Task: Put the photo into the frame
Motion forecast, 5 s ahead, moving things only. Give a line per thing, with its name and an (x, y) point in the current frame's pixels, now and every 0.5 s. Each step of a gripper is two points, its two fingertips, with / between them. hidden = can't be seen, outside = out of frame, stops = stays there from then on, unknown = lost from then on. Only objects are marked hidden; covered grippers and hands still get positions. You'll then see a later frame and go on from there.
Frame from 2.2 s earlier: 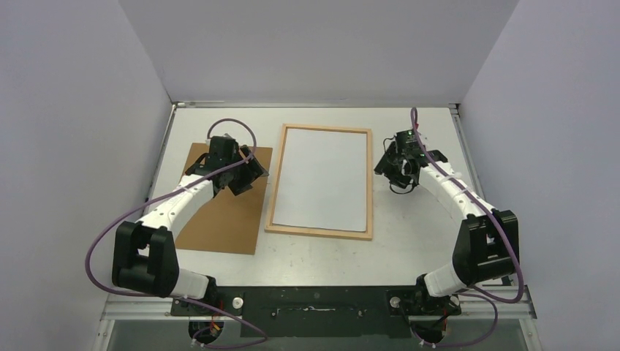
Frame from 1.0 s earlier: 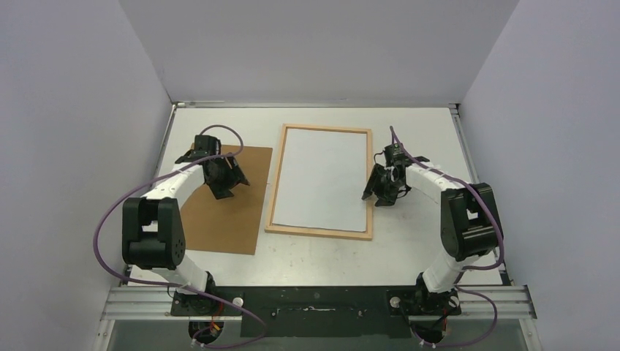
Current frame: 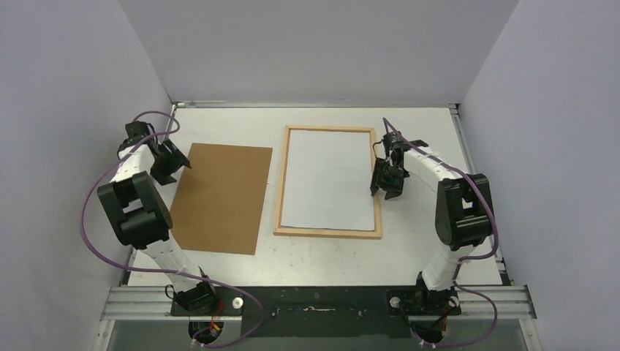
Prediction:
brown backing board: (223, 197) (223, 197) (223, 197) (223, 197) (223, 197) (223, 197) (222, 196) (220, 194) (225, 192) (243, 189) (253, 191)
robot's left gripper: (176, 179)/(190, 167) (171, 184)/(189, 171) (163, 191)/(183, 179) (171, 193)/(185, 183) (171, 194)/(186, 183) (172, 194)/(186, 183) (175, 193)/(189, 181) (175, 192)/(187, 181) (179, 190)/(190, 179) (201, 185)/(212, 174) (212, 185)/(221, 174)
robot's right gripper: (373, 195)/(385, 198) (333, 165)/(350, 170) (281, 165)/(296, 171) (252, 174)/(267, 178) (256, 178)/(271, 180) (257, 184)/(272, 188) (250, 183)/(264, 189) (250, 180)/(263, 186) (251, 176)/(265, 182) (274, 172)/(288, 179) (287, 179)/(300, 185)

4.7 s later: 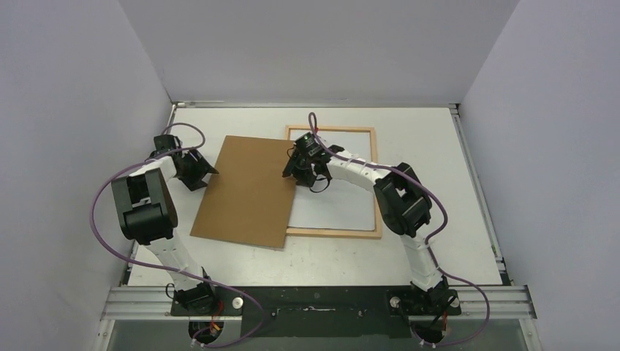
brown backing board: (250, 190) (256, 192) (257, 193) (258, 193) (258, 193) (258, 192) (256, 188) (253, 185) (252, 180) (256, 167) (260, 155)
robot's left gripper: (208, 184)/(218, 173) (213, 186)/(223, 175) (214, 187)/(224, 175) (214, 187)/(224, 175) (214, 187)/(224, 175) (214, 187)/(224, 175) (213, 187)/(223, 176) (211, 187)/(221, 176) (212, 189)/(222, 178) (201, 180)/(214, 168) (218, 150)/(237, 153)
robot's right gripper: (283, 176)/(296, 183) (289, 179)/(302, 185) (294, 176)/(307, 183) (292, 178)/(304, 185) (294, 183)/(305, 190) (292, 184)/(299, 189) (292, 182)/(296, 186) (283, 167)/(287, 170) (282, 167)/(284, 168) (283, 156)/(285, 158) (291, 137)/(293, 139)

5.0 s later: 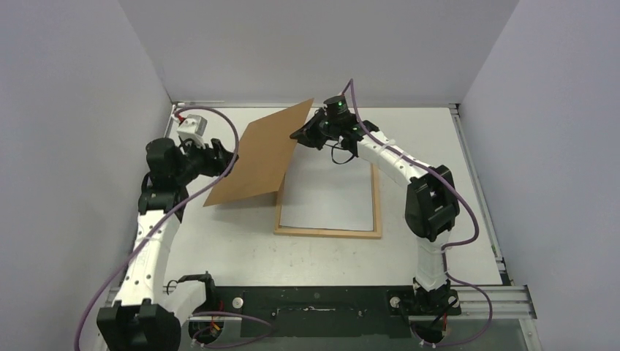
brown backing board: (261, 154) (264, 148) (265, 144) (265, 144) (265, 139) (262, 131) (249, 125) (238, 132) (229, 143) (227, 153) (230, 159)
robot's left gripper: (219, 150)/(237, 154) (242, 146)/(255, 166) (263, 160)/(271, 183) (262, 157)/(270, 173) (261, 152)/(264, 156) (258, 143)/(259, 145) (250, 124)/(252, 126) (220, 109)/(222, 111) (219, 125)/(221, 127) (227, 137)/(229, 140) (232, 147)/(233, 149)
robot's right gripper: (291, 136)/(293, 138) (291, 130)/(293, 132) (291, 129)/(292, 131) (289, 128)/(290, 131) (288, 130)/(289, 133) (282, 109)/(285, 130) (296, 83)/(302, 101) (302, 81)/(317, 78) (289, 100)/(303, 85) (266, 143)/(271, 118) (266, 152)/(266, 133)

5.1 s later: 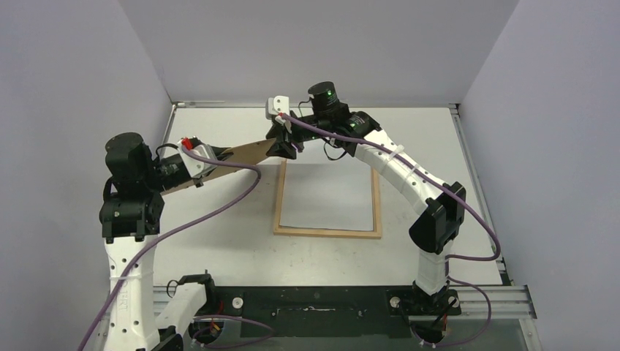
brown backing board: (231, 160) (241, 158) (239, 145) (231, 128) (253, 134) (284, 145) (315, 147) (333, 150) (340, 158) (334, 164) (330, 165)
robot's left gripper: (232, 149)/(233, 151) (232, 153)/(233, 155) (215, 124)/(232, 148) (191, 99)/(217, 117) (194, 101)/(217, 109) (199, 111)/(221, 112) (209, 152)/(233, 144) (244, 167)/(261, 160) (267, 174)/(276, 169) (272, 179)/(280, 174) (275, 180)/(279, 177)
robot's right gripper: (266, 153)/(266, 137) (265, 155)/(265, 148) (259, 148)/(259, 143) (253, 129)/(255, 126) (265, 112)/(268, 111) (305, 115)/(307, 117) (350, 110)/(351, 112) (376, 119)/(377, 121) (370, 132)/(371, 134) (358, 140)/(359, 142) (356, 138)/(357, 140)

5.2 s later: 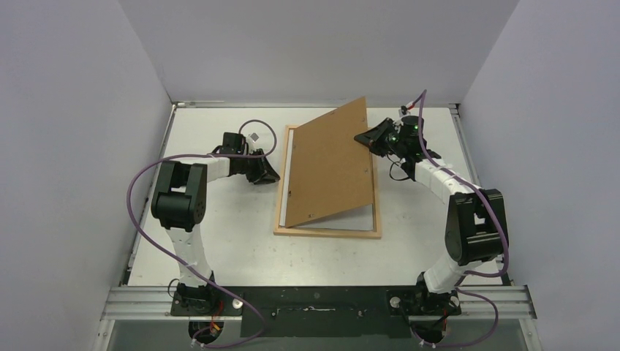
brown backing board: (329, 165) (325, 165) (325, 167) (326, 169) (327, 172) (327, 176) (327, 176) (324, 177) (316, 178) stops
wooden picture frame: (329, 180) (327, 179) (327, 178) (327, 178) (327, 178) (327, 178) (327, 178) (324, 179) (316, 180) stops
robot's left gripper: (275, 180)/(279, 177) (276, 179)/(280, 177) (277, 179)/(280, 177) (277, 178)/(280, 177) (277, 178)/(280, 176) (270, 177)/(276, 173) (270, 176)/(278, 171) (276, 176)/(283, 171) (265, 180)/(272, 175) (259, 186)/(271, 180) (262, 187)/(269, 184)
robot's right gripper: (356, 137)/(357, 139) (350, 138)/(351, 140) (351, 142)/(352, 144) (351, 146)/(355, 150) (350, 150)/(365, 159) (360, 161)/(376, 169) (366, 161)/(385, 170) (359, 171)/(376, 180) (345, 177)/(363, 182) (349, 190)/(371, 192) (352, 202)/(371, 203)

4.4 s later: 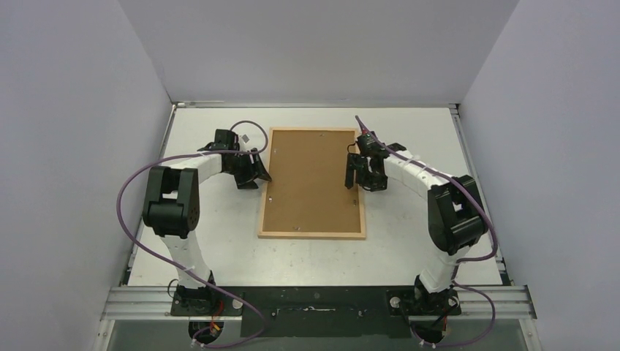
robot's right gripper: (349, 188)/(371, 190) (352, 202)/(371, 203) (352, 201)/(368, 202) (353, 199)/(364, 201) (354, 200)/(364, 201) (354, 200)/(364, 201) (355, 200)/(364, 201) (356, 201)/(363, 201) (356, 201)/(363, 201) (358, 203)/(365, 203) (359, 190)/(377, 195)

